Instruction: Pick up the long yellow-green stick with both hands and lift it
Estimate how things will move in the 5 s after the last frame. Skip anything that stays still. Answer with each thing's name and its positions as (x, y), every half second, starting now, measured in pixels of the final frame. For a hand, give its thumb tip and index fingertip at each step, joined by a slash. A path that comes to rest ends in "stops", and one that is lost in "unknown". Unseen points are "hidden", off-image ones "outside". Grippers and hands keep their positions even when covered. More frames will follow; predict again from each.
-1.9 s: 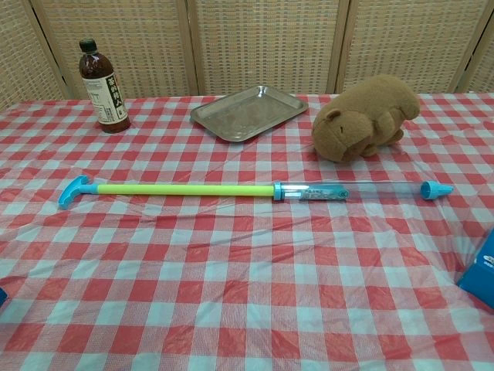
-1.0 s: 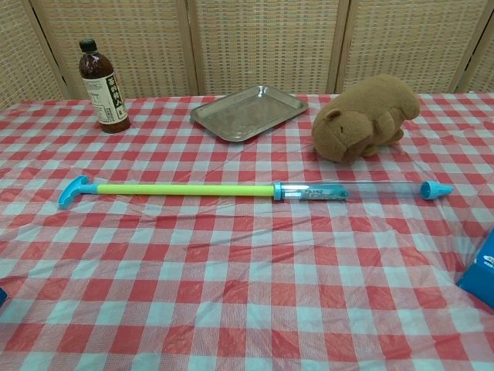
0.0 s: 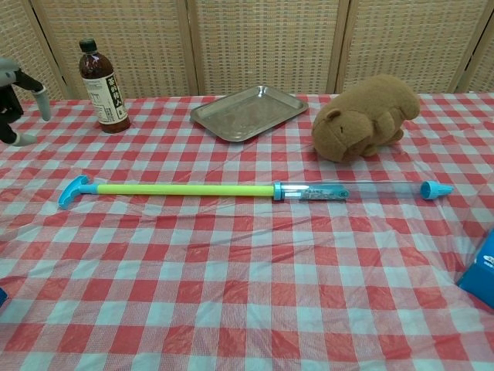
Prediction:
yellow-green stick water pump with blue ends: (257, 191) (257, 191) (257, 191) (257, 191) (257, 192) (261, 191) (262, 173) (267, 128) (279, 95) (279, 94) (276, 92)
left robot hand: (34, 140)/(47, 118) (65, 165)/(74, 148) (89, 184)/(96, 171) (99, 192)/(106, 180) (103, 197)/(108, 186) (105, 190)/(110, 178) (102, 162)/(108, 150) (100, 128)/(104, 113) (94, 99)/(96, 83) (89, 95)/(92, 79) (83, 91)/(86, 75)
right robot hand: outside outside outside outside outside outside outside outside (484, 107)/(467, 24) (482, 117)/(471, 60) (487, 124)/(482, 84)

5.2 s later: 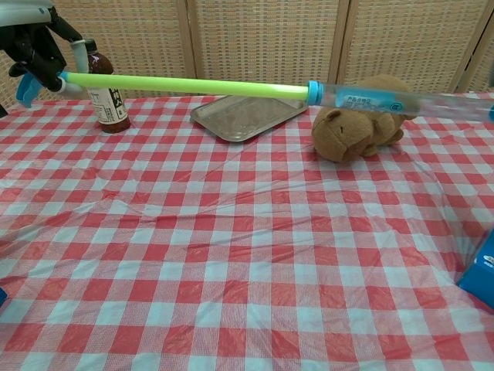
yellow-green stick water pump with blue ends: (272, 91) (276, 94) (277, 92) (275, 93) (272, 99) (274, 109) (273, 118) (270, 123) (268, 126) (266, 126) (266, 145)
left robot hand: (80, 90)/(83, 73) (80, 92)/(83, 75) (79, 92)/(82, 75) (84, 96)/(88, 79) (111, 107)/(115, 89) (147, 118)/(150, 99) (166, 124)/(169, 106) (176, 128)/(179, 110) (184, 132)/(188, 113) (185, 134)/(190, 116) (167, 135)/(178, 107)
right robot hand: (492, 125)/(491, 87) (492, 130)/(492, 97) outside outside (464, 120)/(464, 93) (433, 129)/(431, 102) (405, 139)/(403, 111) (389, 145)/(386, 117) (380, 149)/(375, 121) (377, 155)/(363, 117) (392, 168)/(363, 103)

